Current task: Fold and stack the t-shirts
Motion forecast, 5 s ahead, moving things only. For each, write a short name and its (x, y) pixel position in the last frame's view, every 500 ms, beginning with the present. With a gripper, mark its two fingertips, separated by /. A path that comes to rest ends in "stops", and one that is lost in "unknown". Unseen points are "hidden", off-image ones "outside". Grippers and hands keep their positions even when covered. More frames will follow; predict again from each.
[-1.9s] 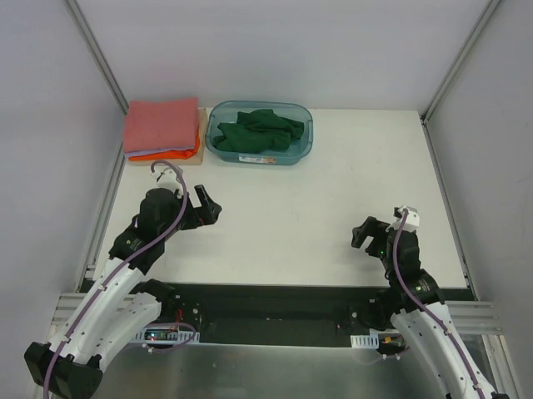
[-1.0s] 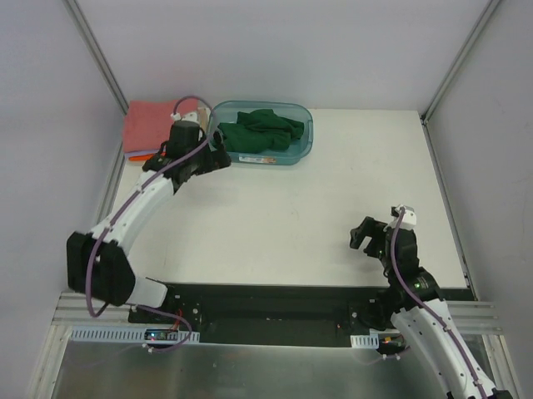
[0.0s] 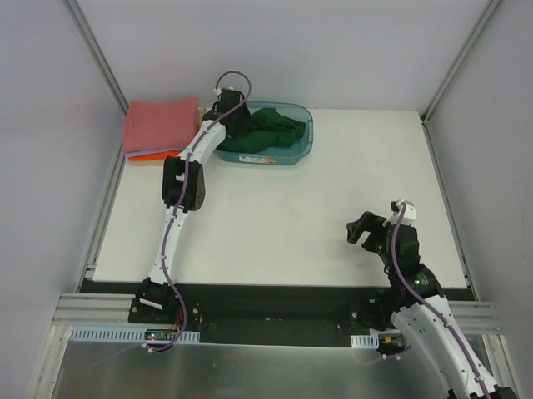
dark green t-shirt: (261, 131) (258, 125) (250, 132) (244, 164) (255, 217) (255, 235) (254, 236) (265, 220) (282, 214) (279, 222) (291, 226)
robot's left gripper: (244, 132)/(254, 127) (258, 109)/(258, 109) (261, 48)/(261, 48) (259, 63)/(259, 63) (261, 125)/(261, 125) (211, 210)/(211, 210) (203, 207)/(203, 207) (189, 181)/(189, 181) (153, 171)/(153, 171) (162, 143)/(162, 143) (180, 171)/(205, 160)
robot's right gripper: (349, 223)/(374, 230) (351, 224)/(375, 230) (353, 222)/(378, 228) (351, 225)/(375, 230) (341, 232)/(365, 234) (303, 252)/(326, 247) (297, 245)/(299, 244) (350, 192)/(350, 192) (404, 184)/(404, 184) (412, 164)/(412, 164) (355, 172)/(385, 170)

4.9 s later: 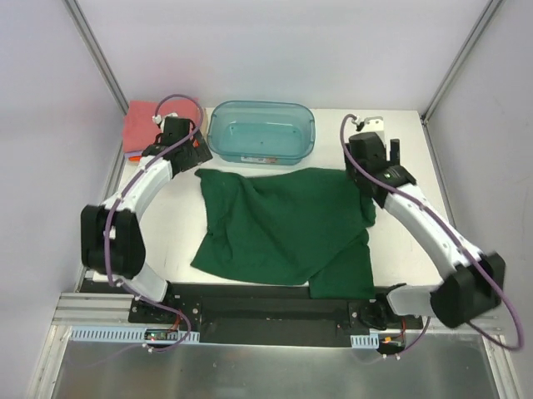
dark green t-shirt: (289, 228) (298, 221) (298, 220) (301, 216) (297, 206) stops
robot's left gripper: (181, 167)/(206, 156) (185, 208)/(210, 196) (210, 246)/(232, 234) (217, 226)/(237, 212) (206, 207)/(227, 193) (188, 231)/(211, 217) (190, 241)/(201, 232) (198, 232)/(199, 232) stops
robot's right gripper: (360, 166)/(390, 165) (347, 189)/(376, 192) (332, 229)/(357, 234) (324, 229)/(349, 234) (314, 211)/(339, 214) (341, 214)/(367, 221) (348, 228)/(374, 236) (350, 232)/(376, 240) (349, 246)/(376, 254) (345, 272)/(366, 278) (348, 271)/(367, 277)

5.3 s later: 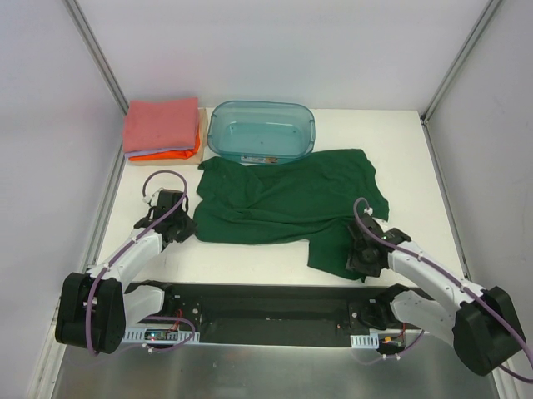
dark green t-shirt: (297, 204) (295, 202) (301, 187) (314, 181) (296, 234) (275, 239) (279, 236) (279, 239) (279, 242) stops
robot's left gripper: (194, 230)/(194, 230) (192, 226)/(192, 226) (183, 165)/(183, 165) (133, 130)/(133, 130) (110, 121)/(110, 121) (191, 165)/(191, 165) (198, 169)/(198, 169) (193, 173)/(193, 173) (191, 174)/(191, 174) (189, 185)/(189, 185) (183, 200)/(183, 200)
robot's right gripper: (352, 269)/(364, 272) (356, 252)/(356, 252) (383, 183)/(383, 183) (481, 148)/(481, 148) (487, 132)/(487, 132) (362, 154)/(362, 154) (347, 160)/(347, 160) (356, 179)/(356, 179) (354, 201)/(354, 201) (356, 222)/(357, 222) (355, 227)/(355, 227)

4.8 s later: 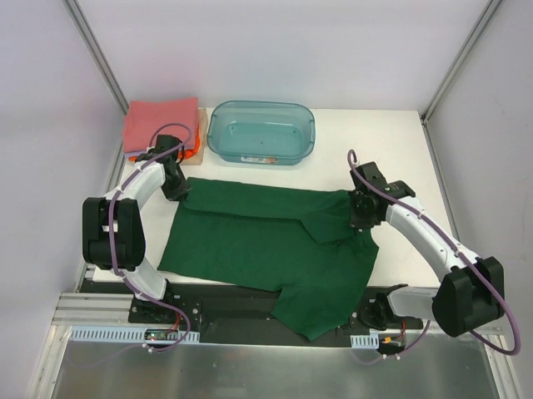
robot's left gripper: (183, 199)/(183, 199) (181, 203)/(181, 203) (180, 198)/(180, 198) (169, 203)/(189, 195) (176, 209)/(200, 195) (182, 223)/(204, 208) (182, 222)/(204, 207) (183, 222)/(205, 208) (192, 206)/(213, 192) stops
robot's right gripper: (355, 226)/(355, 226) (352, 233)/(352, 233) (345, 249)/(349, 249) (336, 252)/(352, 252) (309, 249)/(322, 238) (309, 242)/(312, 240) (303, 239)/(305, 238) (312, 228)/(336, 225) (329, 235)/(346, 241) (331, 246)/(347, 251) (336, 251)/(339, 252)

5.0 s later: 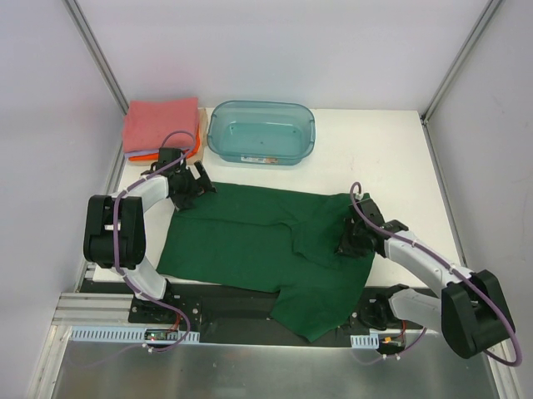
dark green t-shirt: (277, 247) (277, 249) (276, 250) (276, 250) (280, 242) (288, 225) stops
robot's left gripper: (195, 204)/(216, 191) (195, 204)/(215, 190) (195, 203)/(215, 189) (195, 203)/(215, 189) (195, 203)/(215, 188) (198, 198)/(217, 183) (185, 217)/(205, 200) (186, 267)/(208, 247) (179, 274)/(195, 255) (187, 265)/(190, 261) (185, 259)/(185, 259)
robot's right gripper: (336, 251)/(338, 252) (339, 258)/(339, 258) (337, 267)/(348, 271) (325, 231)/(351, 238) (334, 209)/(358, 219) (339, 181)/(361, 190) (356, 186)/(380, 197) (354, 207)/(378, 219) (356, 209)/(381, 221) (356, 211)/(381, 223) (326, 242)/(353, 240)

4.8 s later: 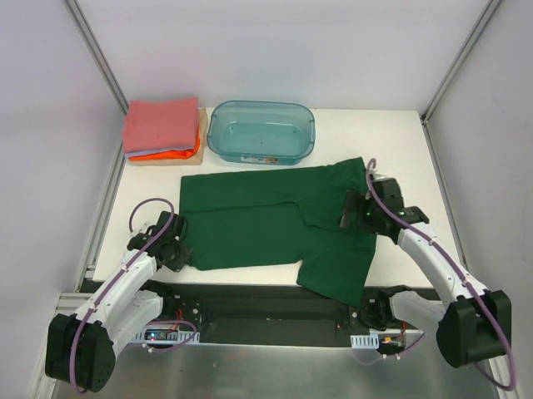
dark green t-shirt: (288, 224) (288, 224) (288, 224) (288, 223) (287, 221) (281, 213) (278, 205) (277, 200) (277, 199) (281, 195) (283, 194)
robot's left gripper: (187, 261)/(187, 261) (185, 253)/(185, 253) (185, 251)/(185, 251) (185, 250)/(185, 250) (185, 247)/(185, 247) (184, 240)/(184, 240) (183, 228)/(183, 228) (181, 216)/(181, 216) (184, 206)/(184, 206) (172, 203)/(192, 185) (211, 212)/(233, 198)
robot's right gripper: (340, 222)/(366, 227) (324, 283)/(345, 272) (328, 288)/(345, 281) (332, 286)/(343, 283) (340, 278)/(340, 278) (339, 243)/(339, 243) (342, 210)/(342, 210) (341, 199)/(341, 199) (341, 196)/(341, 196) (337, 175)/(361, 179) (327, 199)/(351, 202)

